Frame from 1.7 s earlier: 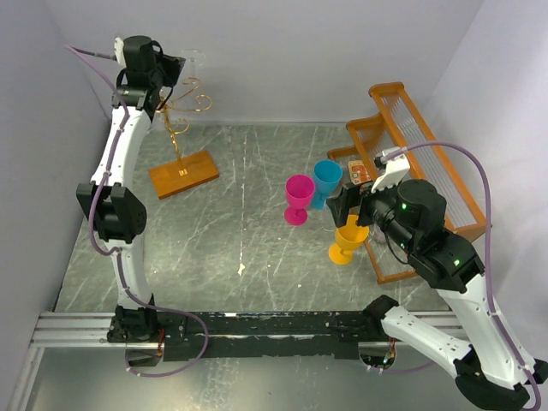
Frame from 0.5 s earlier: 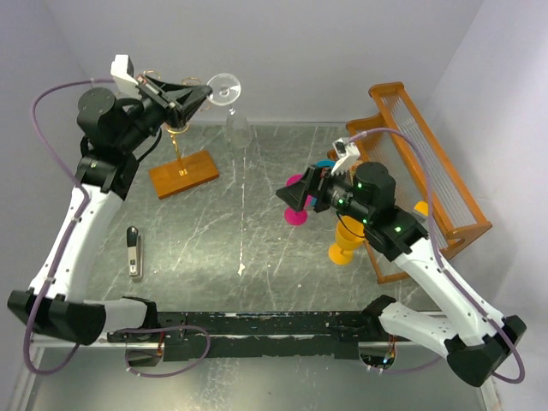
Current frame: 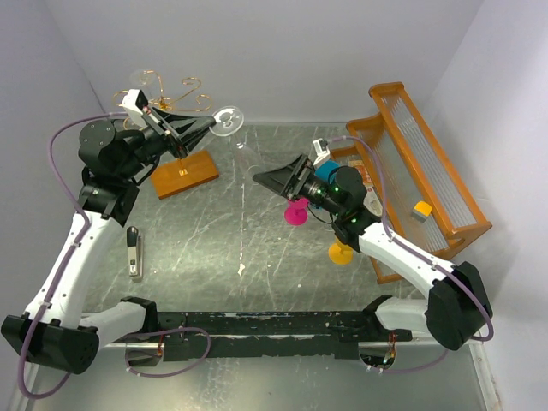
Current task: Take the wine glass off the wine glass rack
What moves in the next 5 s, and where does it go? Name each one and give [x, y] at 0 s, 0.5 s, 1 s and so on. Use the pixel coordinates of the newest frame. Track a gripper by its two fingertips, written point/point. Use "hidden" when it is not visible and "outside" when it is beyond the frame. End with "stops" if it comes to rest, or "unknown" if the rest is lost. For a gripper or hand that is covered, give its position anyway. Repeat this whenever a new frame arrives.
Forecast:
clear champagne flute: [242, 147] [244, 151] [244, 151] [246, 151] [254, 155] [270, 169] [285, 200] [300, 235] [313, 223] [314, 218] [312, 218]
robot's left gripper: [213, 120]/[213, 120] [209, 123]/[209, 123] [195, 127]/[195, 127] [185, 128]/[183, 128] [201, 166]/[184, 148] [167, 183]/[174, 167] [153, 184]/[168, 168] [154, 185]/[169, 169] [152, 187]/[168, 171] [148, 184]/[166, 168] [117, 150]/[145, 136]
robot's right gripper: [255, 176]/[263, 181] [266, 167]/[265, 171] [273, 163]/[271, 163] [285, 158]/[285, 157] [288, 161]/[288, 161] [299, 174]/[299, 174] [299, 195]/[300, 195] [300, 234]/[301, 234] [312, 217]/[313, 217] [310, 211]/[311, 211] [302, 210]/[319, 205]

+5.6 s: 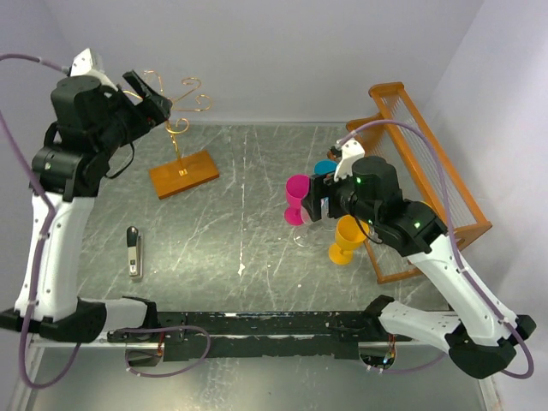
clear wide-bowled wine glass: hidden [149, 100] [149, 100] [149, 100] [149, 100] [149, 100] [149, 100] [147, 99] [150, 97] [152, 94] [155, 88]
robot's left gripper: [141, 118]/[169, 101] [141, 99]/[155, 74] [140, 95]/[147, 74] [143, 89]/[146, 72] [144, 86]/[146, 71] [143, 90]/[144, 75] [143, 85]/[144, 80] [141, 79]/[141, 79] [140, 78]/[140, 78] [142, 67]/[142, 67] [150, 65]/[150, 65]
robot's right gripper: [303, 200]/[329, 190] [315, 201]/[344, 191] [334, 200]/[368, 188] [336, 200]/[372, 189] [338, 200]/[374, 189] [339, 199]/[375, 188] stops

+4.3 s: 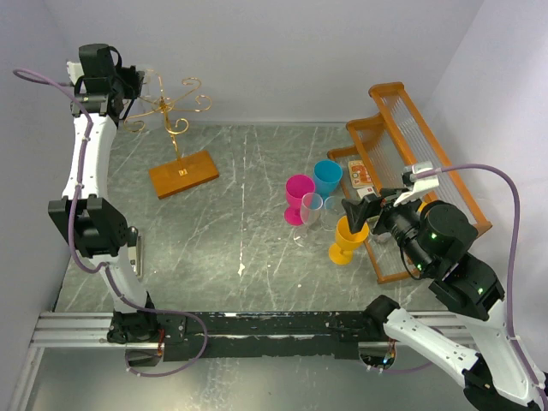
clear wide-bowled wine glass: [152, 97] [154, 90] [144, 86] [124, 84] [106, 61] [108, 48] [168, 89] [219, 136] [229, 153] [229, 159] [228, 167]
robot's left gripper: [142, 73]/[142, 73] [149, 67]/[149, 67] [147, 68]/[147, 68] [118, 67]/[118, 67] [93, 44]/[93, 44] [88, 33]/[88, 33] [149, 88]/[149, 88] [181, 130]/[181, 130] [183, 150]/[183, 150] [181, 160]/[181, 160] [174, 168]/[174, 168]
robot's right gripper: [344, 198]/[380, 188] [343, 198]/[379, 188] [340, 198]/[375, 188] [339, 198]/[374, 189] [338, 198]/[371, 190] [319, 197]/[349, 187] [281, 195]/[303, 188] [257, 184]/[265, 178] [262, 173]/[261, 161] [263, 172]/[259, 160] [259, 173]/[257, 170]

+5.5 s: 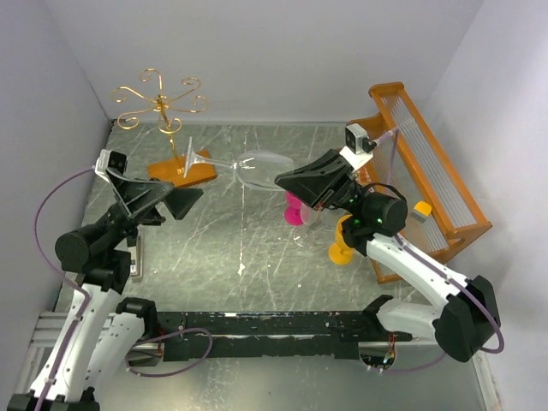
clear wide-bowled wine glass: [247, 168] [278, 156] [272, 166] [278, 224] [298, 251] [307, 250] stops
robot's left gripper: [199, 188]/[174, 181] [176, 194]/[176, 185] [141, 177]/[155, 175] [147, 174]/[165, 176] [144, 178]/[165, 181] [131, 178]/[156, 184] [126, 177]/[152, 181] [129, 176]/[153, 176] [145, 175]/[165, 169] [127, 152]/[149, 147] [121, 147]/[144, 143]
robot's right gripper: [277, 177]/[277, 176] [297, 168]/[297, 167] [282, 172]/[283, 171] [268, 228]/[269, 227] [298, 244]/[299, 243] [302, 246]/[303, 246] [300, 246]/[303, 245] [298, 236]/[307, 233] [291, 196]/[306, 191] [316, 153]/[354, 145] [368, 140]/[408, 136]

